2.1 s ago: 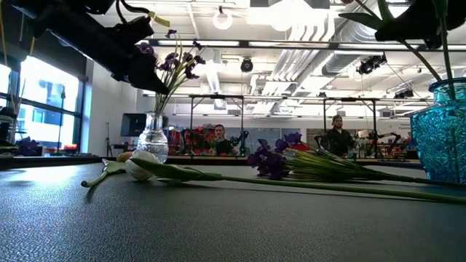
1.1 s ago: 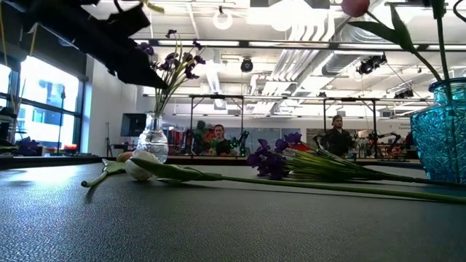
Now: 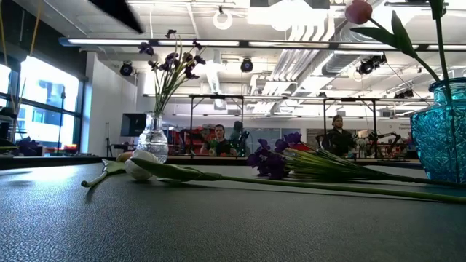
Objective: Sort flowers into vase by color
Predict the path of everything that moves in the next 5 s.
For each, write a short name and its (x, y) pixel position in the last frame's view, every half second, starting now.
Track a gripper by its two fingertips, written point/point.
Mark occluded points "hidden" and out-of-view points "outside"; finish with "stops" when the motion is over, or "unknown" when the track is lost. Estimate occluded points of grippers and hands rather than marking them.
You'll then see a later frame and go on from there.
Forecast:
purple flower bunch: (18, 148) (18, 148) (18, 148) (18, 148) (19, 150) (33, 128) (77, 68) (111, 23) (111, 28) stops
left gripper: (142, 33)/(138, 30) outside outside outside outside outside outside (119, 29)/(116, 25) (129, 8)/(125, 4) stops
right gripper: outside outside (156, 81)/(137, 70) (153, 75)/(132, 61) (156, 76)/(135, 65) (156, 79)/(136, 70) (166, 99)/(149, 92) (184, 146)/(177, 143) (194, 170)/(182, 165) (182, 169)/(168, 164) (198, 163)/(192, 160)

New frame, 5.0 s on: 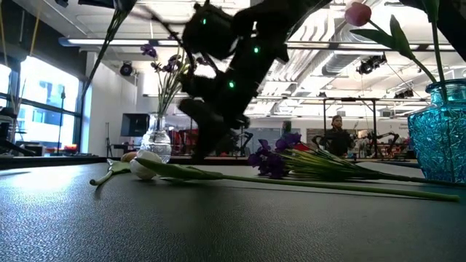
purple flower bunch: (111, 29) (111, 29) (111, 29) (118, 31) (148, 33) (158, 28) (158, 44) (156, 59) (153, 61) (149, 63) (148, 63)
left gripper: (131, 7)/(127, 4) (131, 7)/(127, 4) (131, 8)/(127, 4) (136, 15)/(133, 11) (150, 36)/(147, 32) (162, 20)/(159, 17) (160, 57)/(157, 54) (158, 73)/(155, 71) (152, 50)/(148, 53) (145, 27)/(141, 35) (121, 17)/(116, 23)
right gripper: (198, 163)/(192, 160) (217, 173)/(212, 171) (205, 173)/(199, 171) (199, 144)/(194, 141) (198, 129)/(194, 126) (184, 130)/(181, 127) stops

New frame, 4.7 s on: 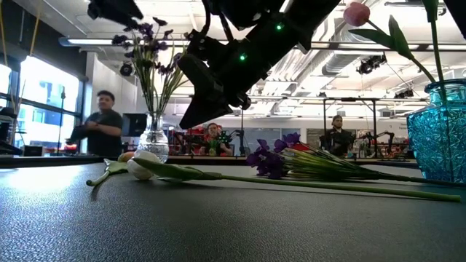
white tulip: (248, 179) (248, 179) (249, 179) (250, 180) (247, 179) (244, 177) (240, 175) (324, 126) (408, 77) (452, 41) (436, 25)
left gripper: (143, 17)/(138, 28) (107, 17)/(102, 20) (80, 37)/(81, 34) (67, 87)/(82, 80) (76, 79)/(84, 80) (85, 71)/(86, 81) (94, 63)/(88, 81) (93, 65)/(88, 81) stops
right gripper: (183, 130)/(180, 127) (180, 131)/(176, 127) (182, 143)/(176, 139) (189, 174)/(183, 170) (193, 177)/(187, 173) (197, 180)/(191, 176) (200, 183)/(195, 180) outside outside outside outside

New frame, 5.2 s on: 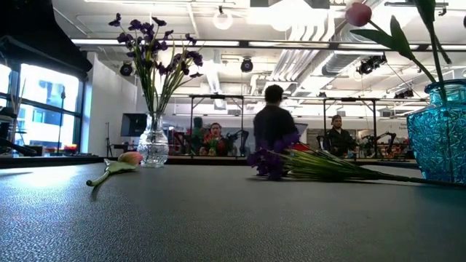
white tulip: (430, 18) (419, 33) (418, 35) (414, 36) (409, 37) (405, 38) (402, 39) (399, 40) stops
purple flower bunch: (317, 163) (317, 163) (317, 163) (317, 163) (317, 163) (317, 163) (317, 163) (317, 163) (314, 164) (292, 160) (228, 158)
left gripper: (92, 67)/(88, 79) (92, 67)/(88, 79) (90, 70)/(87, 80) (140, 70)/(133, 83) (190, 71)/(179, 85) (240, 71)/(224, 88) (313, 118)/(300, 125) (386, 165)/(376, 162) (378, 176)/(373, 172) (351, 180)/(351, 176) (259, 183)/(262, 179)
right gripper: outside (411, 4)/(417, 1) (400, 4)/(406, 1) outside outside outside outside outside outside outside outside

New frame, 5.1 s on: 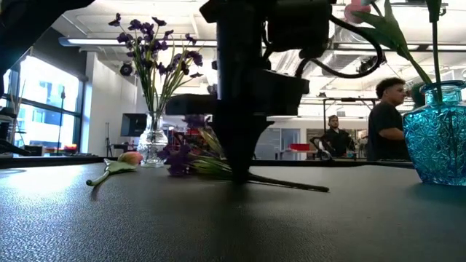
pink tulip: (399, 49) (399, 49) (399, 49) (399, 49) (394, 53) (390, 56) stops
white tulip: (396, 40) (396, 40) (396, 40) (396, 40) (391, 42) (387, 44) stops
purple flower bunch: (215, 158) (175, 135) (178, 161) (178, 161) (209, 160) (229, 158) (229, 158) (229, 158) (217, 159) (168, 161) (151, 160)
peach tulip: (118, 166) (118, 166) (118, 166) (118, 166) (125, 165) (130, 164) (130, 164) (130, 164) (129, 164) (119, 165) (86, 167)
left gripper: (239, 184)/(242, 180) (221, 156)/(226, 153) (191, 152)/(200, 147) (159, 176)/(169, 170) (177, 163)/(191, 160) (219, 147)/(228, 145) (248, 141)/(256, 139) (299, 138)/(279, 148) (307, 172)/(296, 173) (258, 175)/(256, 172) (202, 171)/(203, 169)

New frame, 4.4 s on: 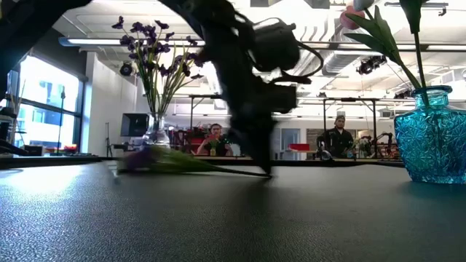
purple flower bunch: (172, 161) (155, 160) (138, 160) (135, 159) (140, 159) (140, 159) (151, 157) (182, 151) (189, 155) (197, 158) (197, 158)
peach tulip: (125, 164) (93, 166) (60, 168) (47, 169) stops
left gripper: (269, 176)/(267, 173) (213, 172)/(214, 170) (157, 168)/(160, 166) (155, 165)/(163, 160) (184, 164)/(196, 156) (186, 168)/(197, 162) (180, 172)/(185, 170) (175, 164)/(183, 164) (196, 156)/(202, 155) (217, 148)/(221, 146) (192, 167)/(214, 173)

